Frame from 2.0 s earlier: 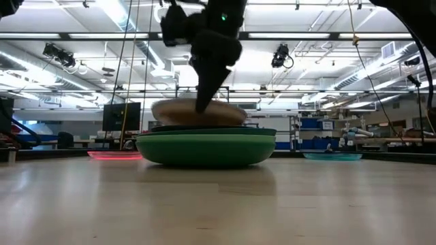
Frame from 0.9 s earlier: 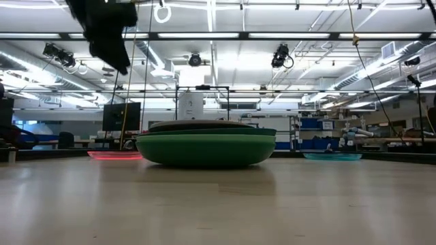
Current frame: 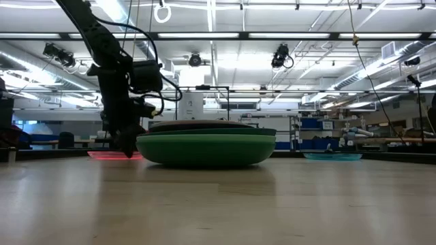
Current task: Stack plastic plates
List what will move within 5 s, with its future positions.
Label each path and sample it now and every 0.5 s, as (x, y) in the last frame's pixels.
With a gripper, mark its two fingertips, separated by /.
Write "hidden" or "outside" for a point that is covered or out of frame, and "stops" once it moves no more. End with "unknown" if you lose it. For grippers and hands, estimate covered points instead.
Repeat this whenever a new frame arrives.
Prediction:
robot's left gripper: (124, 150)/(129, 157) (125, 156)/(129, 161) (123, 158)/(123, 159) (162, 124)/(162, 124) (177, 124)/(177, 124) (198, 131)/(198, 131) (193, 145)/(192, 145) (197, 122)/(191, 126) (193, 69)/(195, 66) (191, 9)/(196, 1) outside
robot's right gripper: outside outside outside outside outside (223, 7)/(230, 11) (277, 77)/(284, 77) (306, 132)/(321, 129) (303, 146)/(315, 144) (306, 158)/(317, 154) (317, 163)/(322, 159)

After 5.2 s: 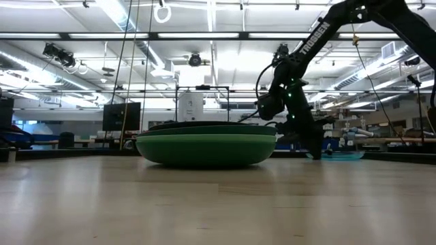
translucent teal plate: (335, 155) (244, 123) hidden hidden hidden hidden hidden hidden hidden hidden hidden
robot's right gripper: (319, 162)/(319, 162) (246, 121)/(246, 121) (231, 140)/(231, 140) (235, 142)/(230, 140) (245, 136)/(235, 132) (242, 153)/(233, 147) (232, 160)/(225, 153) (225, 156)/(224, 156) (218, 108)/(217, 108) (220, 98)/(219, 98) (226, 115)/(222, 113)

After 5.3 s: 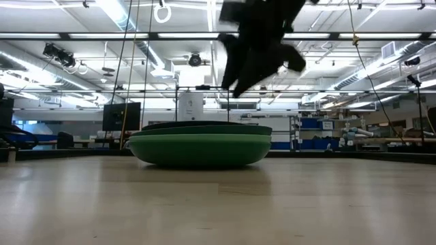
robot's left gripper: outside outside outside outside outside (138, 13)/(134, 2) (126, 46)/(120, 36) (125, 72)/(121, 64) (122, 67)/(114, 58) (113, 61)/(103, 52) (114, 57)/(104, 49)
robot's right gripper: (233, 101)/(223, 95) (261, 0)/(258, 9) outside outside outside outside (332, 26)/(332, 26) (332, 39)/(332, 39) (332, 63)/(332, 63) (335, 68)/(334, 69) (335, 68)/(334, 69)

